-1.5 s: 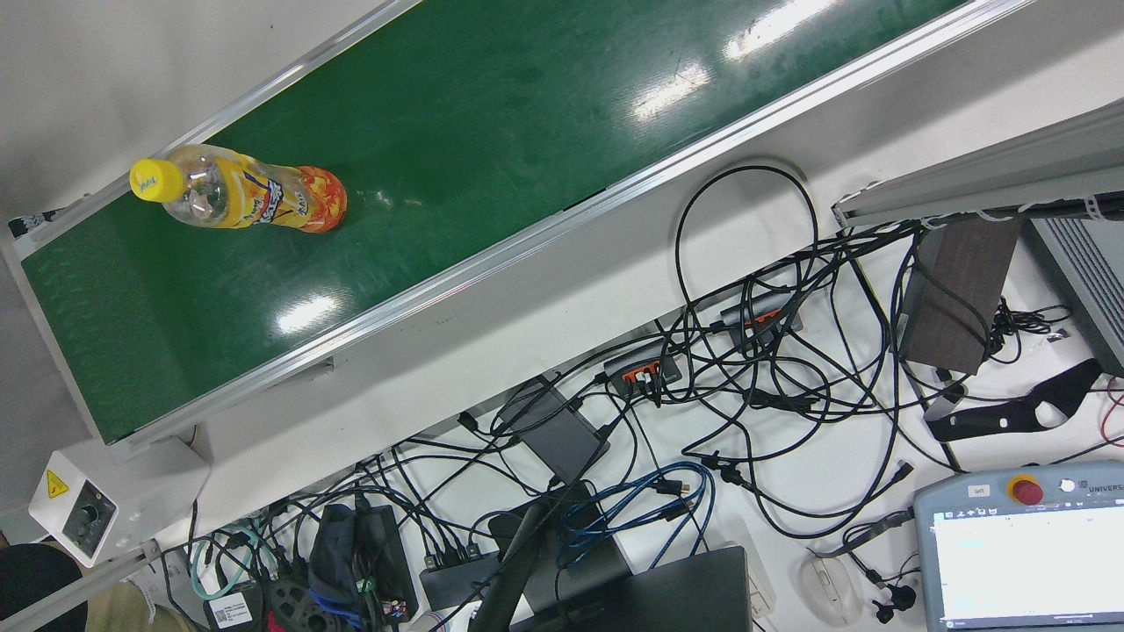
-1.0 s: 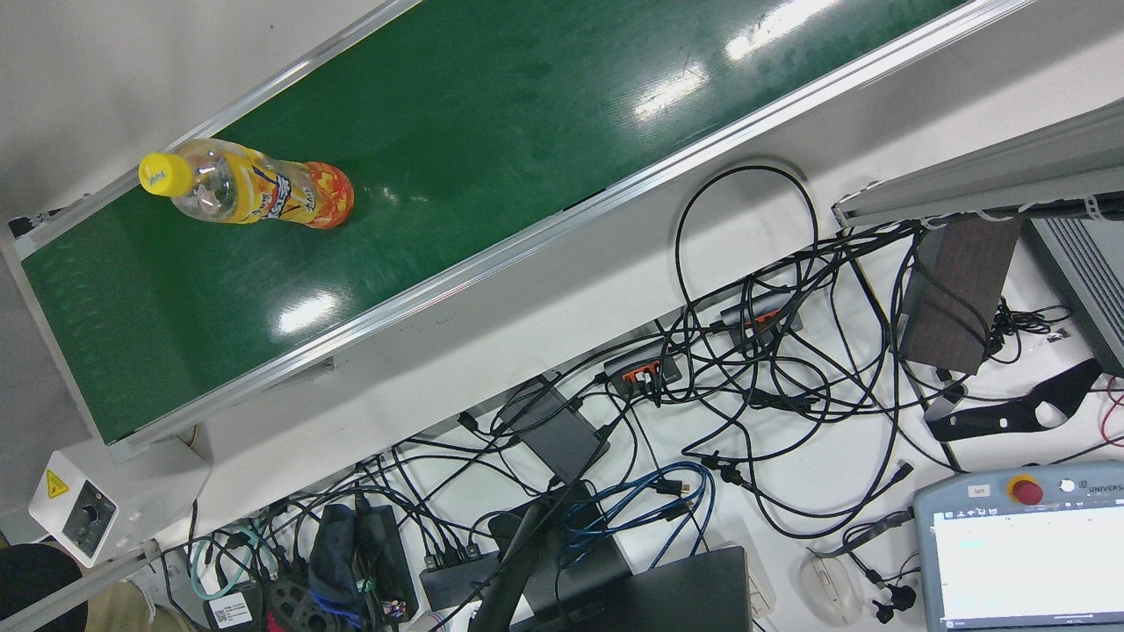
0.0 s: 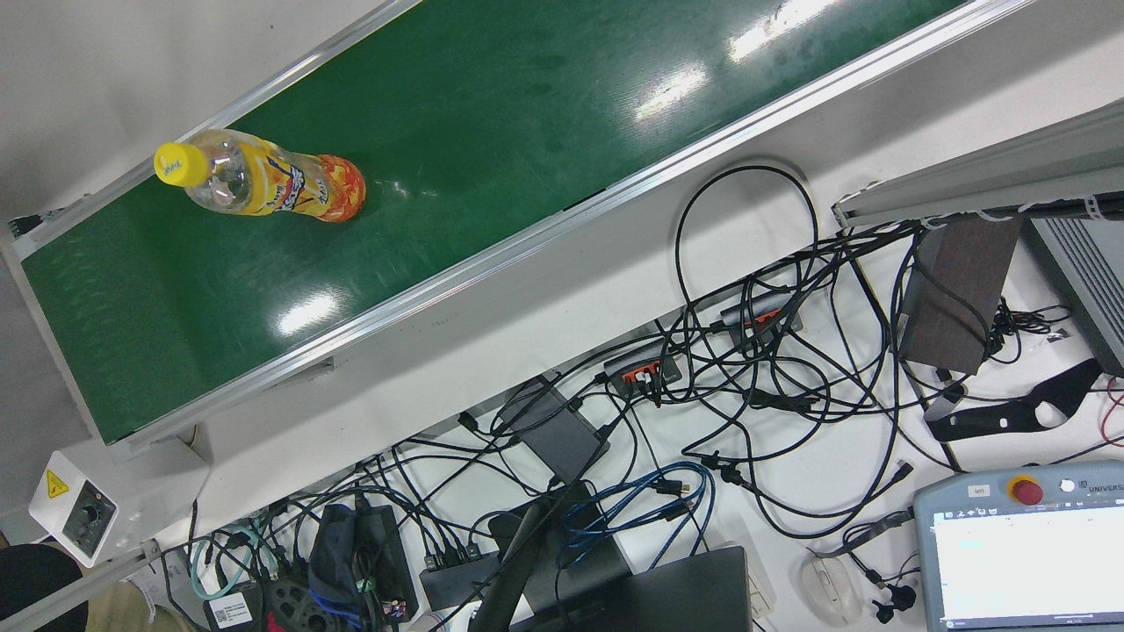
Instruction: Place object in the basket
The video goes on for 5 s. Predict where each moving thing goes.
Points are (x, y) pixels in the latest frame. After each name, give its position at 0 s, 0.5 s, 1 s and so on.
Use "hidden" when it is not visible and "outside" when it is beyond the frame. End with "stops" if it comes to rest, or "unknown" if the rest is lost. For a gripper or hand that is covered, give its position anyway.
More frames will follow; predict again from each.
plastic drink bottle with yellow cap: (265, 179) (272, 175) (278, 171) (285, 167) (292, 162) (299, 158) (306, 153) (313, 148) (320, 143) (327, 139) (334, 135)

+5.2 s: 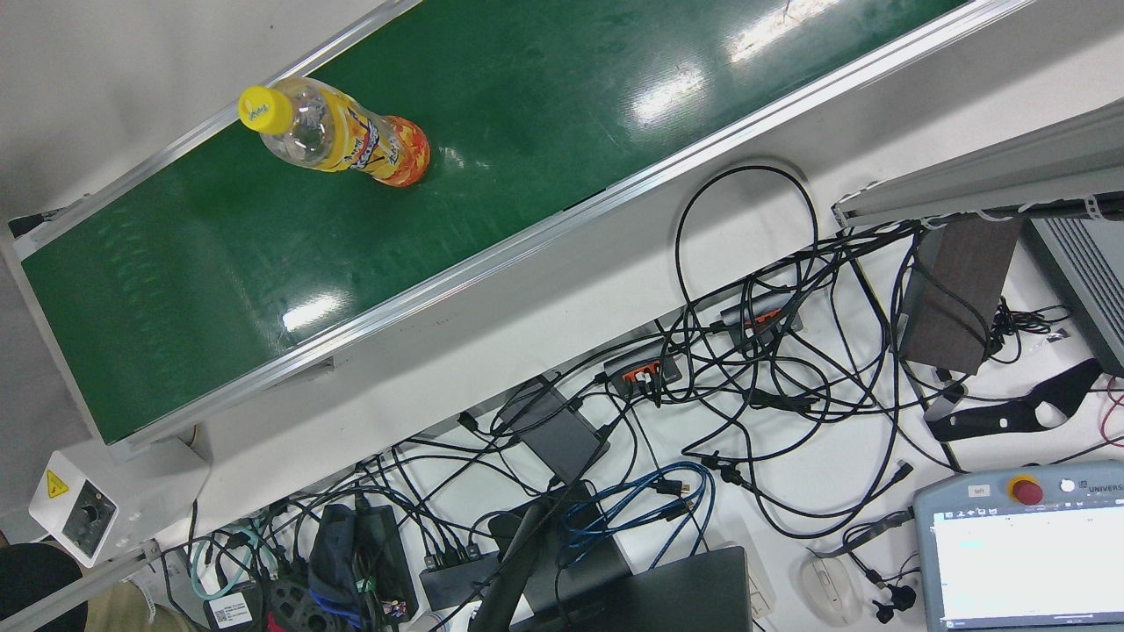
plastic drink bottle with yellow cap: (337, 133) (344, 128) (351, 123) (358, 118) (365, 114) (373, 110) (381, 105) (390, 100) (399, 95) (407, 90) (415, 84)

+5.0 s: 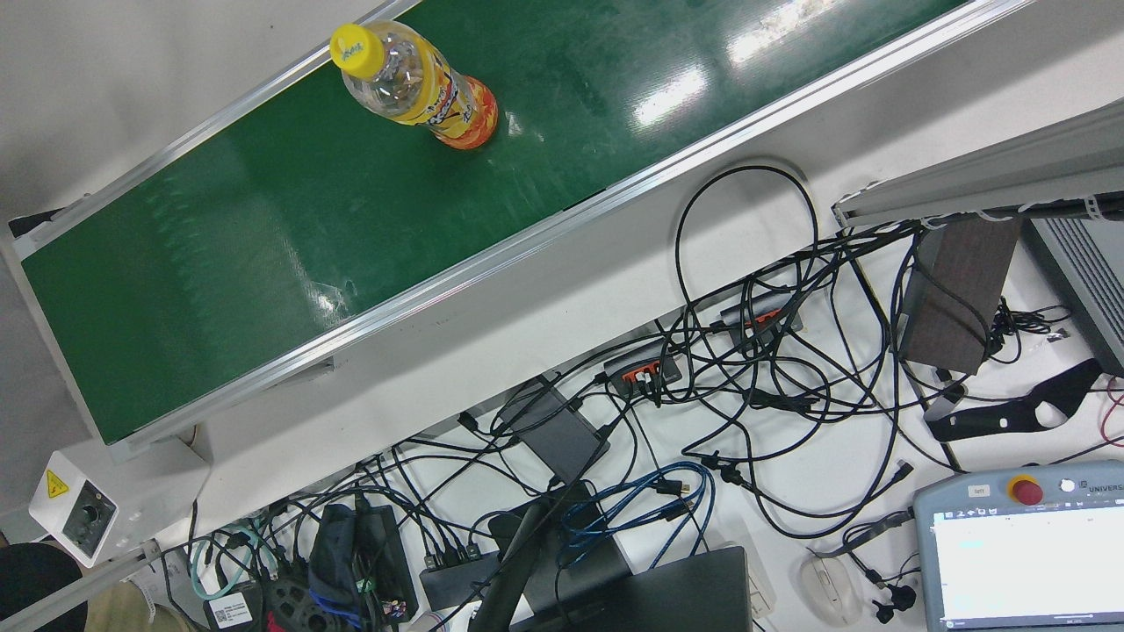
plastic drink bottle with yellow cap: (415, 84) (423, 79) (432, 73) (440, 68) (449, 63) (457, 58) (466, 53) (474, 48) (482, 44) (491, 39) (500, 34)

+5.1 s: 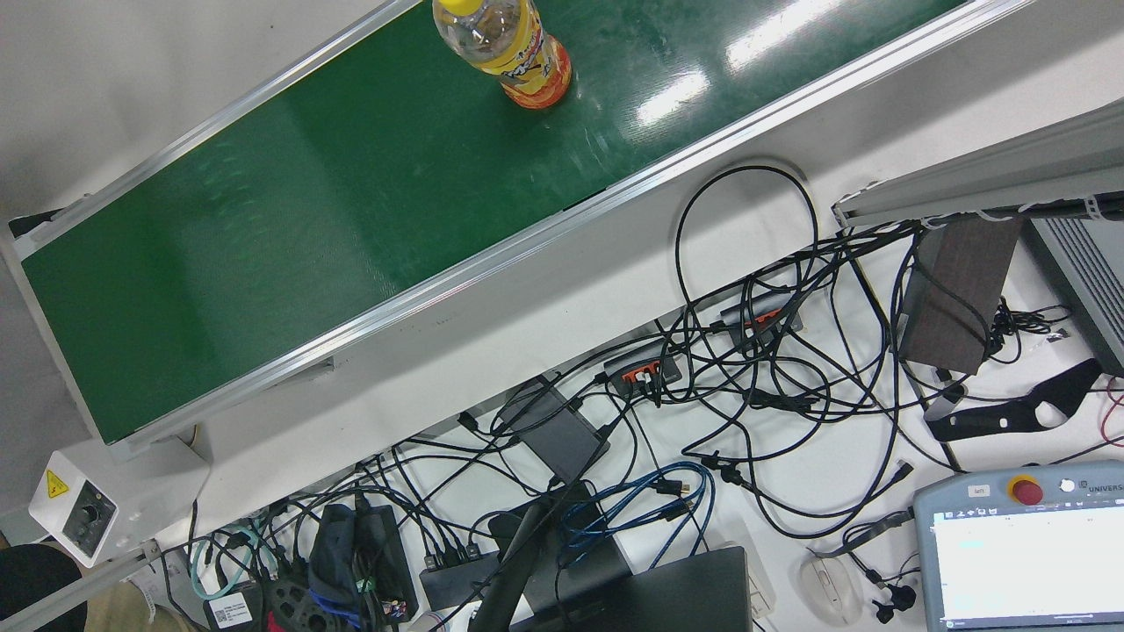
plastic drink bottle with yellow cap: (502, 33) (511, 27) (519, 22) (529, 18) (538, 13) (548, 8) (557, 4) (566, 2) (576, 0) (585, 0) (594, 0)

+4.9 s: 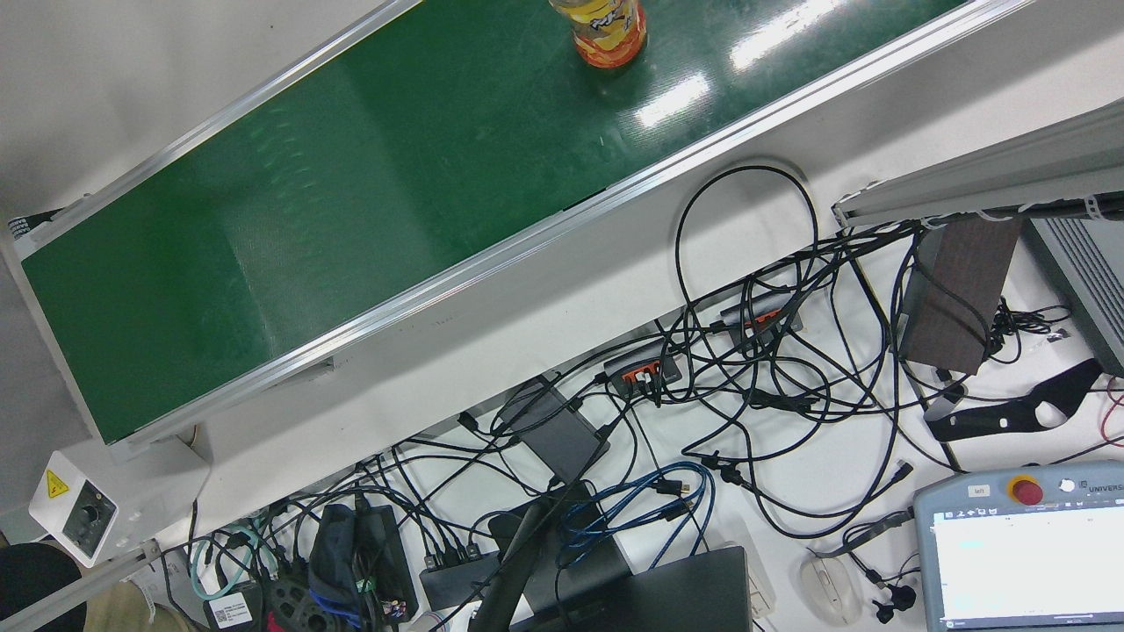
plastic drink bottle with yellow cap: (592, 0) (601, 0) (610, 0) (619, 0) (629, 0) (638, 0) (647, 0) (657, 0) (667, 0) (676, 0) (687, 0)

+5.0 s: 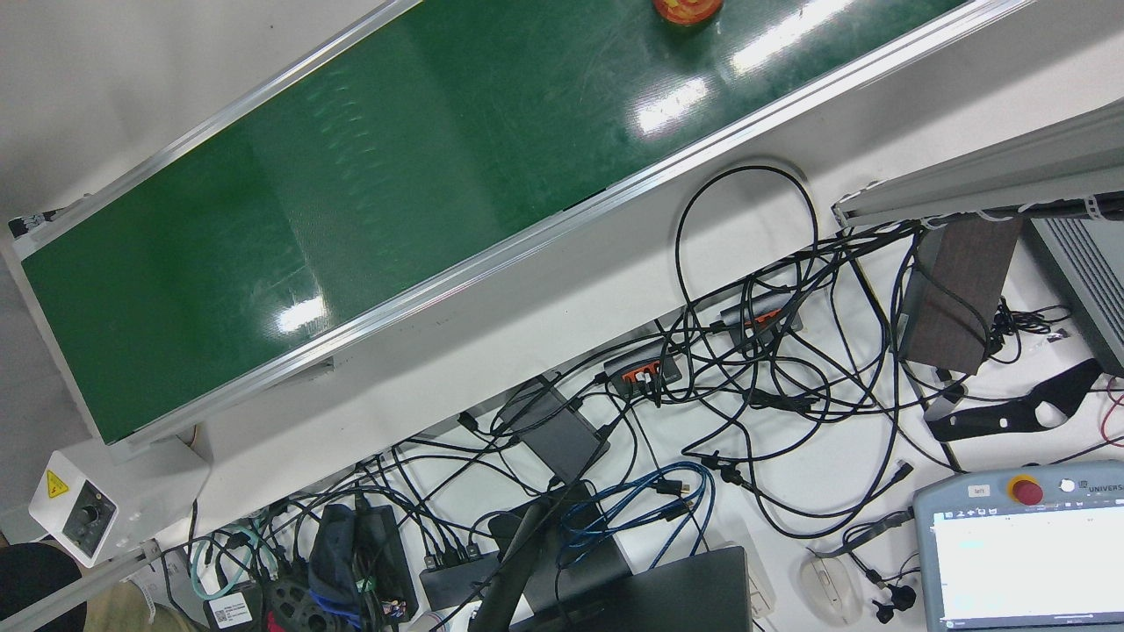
plastic drink bottle with yellow cap: (687, 0) (696, 0) (706, 0) (715, 0) (725, 0) hidden hidden hidden hidden hidden hidden

